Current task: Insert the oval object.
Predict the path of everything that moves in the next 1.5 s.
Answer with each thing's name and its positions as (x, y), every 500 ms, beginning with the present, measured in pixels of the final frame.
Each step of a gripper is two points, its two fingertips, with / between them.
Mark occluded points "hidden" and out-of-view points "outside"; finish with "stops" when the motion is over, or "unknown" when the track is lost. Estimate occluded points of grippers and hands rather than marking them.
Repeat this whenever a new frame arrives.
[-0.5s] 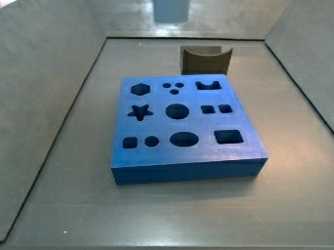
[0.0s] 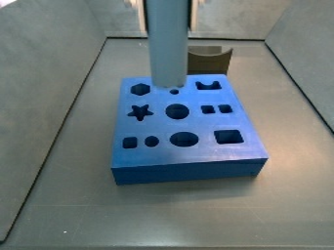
gray-blue oval peg: (169, 41) (178, 77) (187, 114) (184, 132)
robot gripper: (146, 32)/(191, 31) (157, 74)/(199, 72) (169, 115)/(206, 113) (168, 136)/(201, 135)

